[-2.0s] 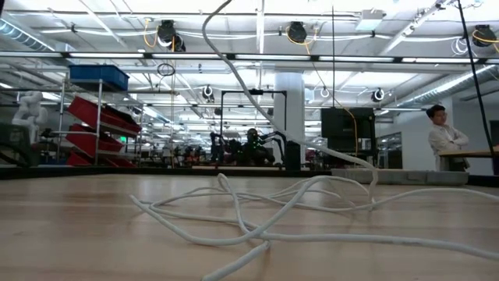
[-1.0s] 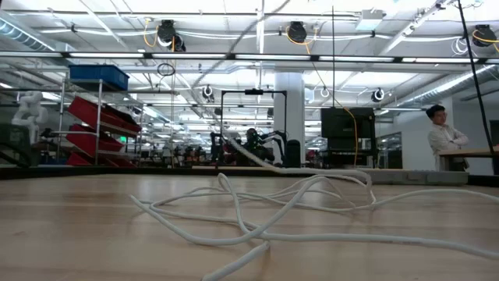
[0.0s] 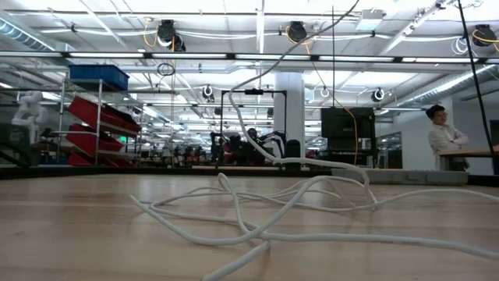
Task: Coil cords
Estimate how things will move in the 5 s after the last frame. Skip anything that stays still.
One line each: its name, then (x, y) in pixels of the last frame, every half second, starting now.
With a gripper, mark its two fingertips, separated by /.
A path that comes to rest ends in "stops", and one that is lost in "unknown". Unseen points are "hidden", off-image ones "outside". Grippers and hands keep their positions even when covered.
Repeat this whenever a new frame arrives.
white cord: (293, 196) (289, 197) (285, 198) (282, 198) (281, 198) (282, 198) (291, 197) (307, 195) stops
right gripper: outside outside outside (264, 62)/(269, 82) (188, 70)/(205, 87) (212, 63)/(219, 71) (305, 10)/(310, 14) outside outside outside outside

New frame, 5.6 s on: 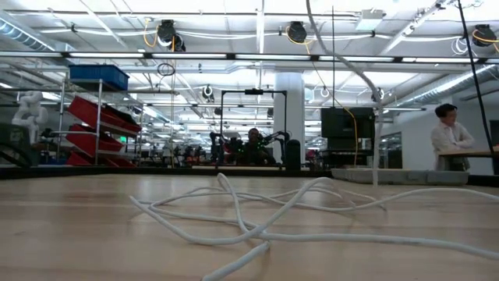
white cord: (304, 195) (310, 195) (316, 195) (309, 195) (308, 195) (305, 195) (306, 195) (303, 195) (301, 195) (297, 195) (291, 196)

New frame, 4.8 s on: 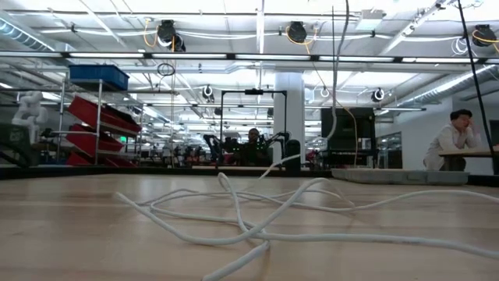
right gripper: outside (352, 0)/(346, 8) (327, 0)/(324, 7) (324, 0)/(325, 4) outside outside outside outside outside outside outside

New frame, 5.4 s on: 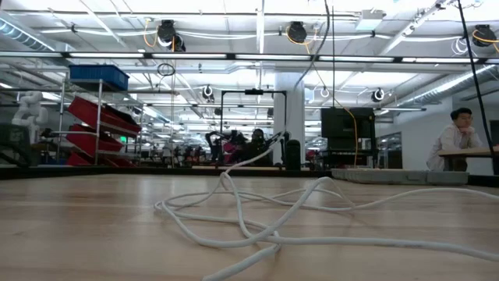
right gripper: outside outside outside outside outside (286, 145)/(284, 142) (272, 146)/(273, 143) (265, 145)/(270, 145) (268, 130)/(274, 133) (285, 101)/(291, 106) (302, 71)/(308, 79)

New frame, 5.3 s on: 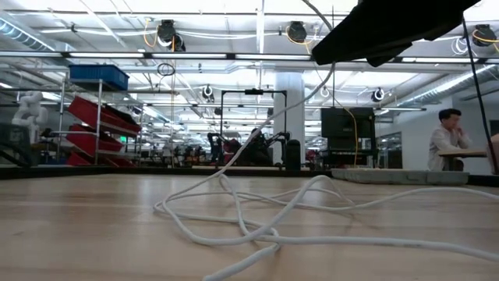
white cord: (292, 194) (309, 191) (319, 194) (324, 198) (305, 202) (291, 203) (287, 201) (307, 202) (315, 199) (322, 197) (327, 195)
right gripper: (313, 53)/(318, 62) (418, 49)/(412, 44) outside outside outside outside outside outside outside outside outside

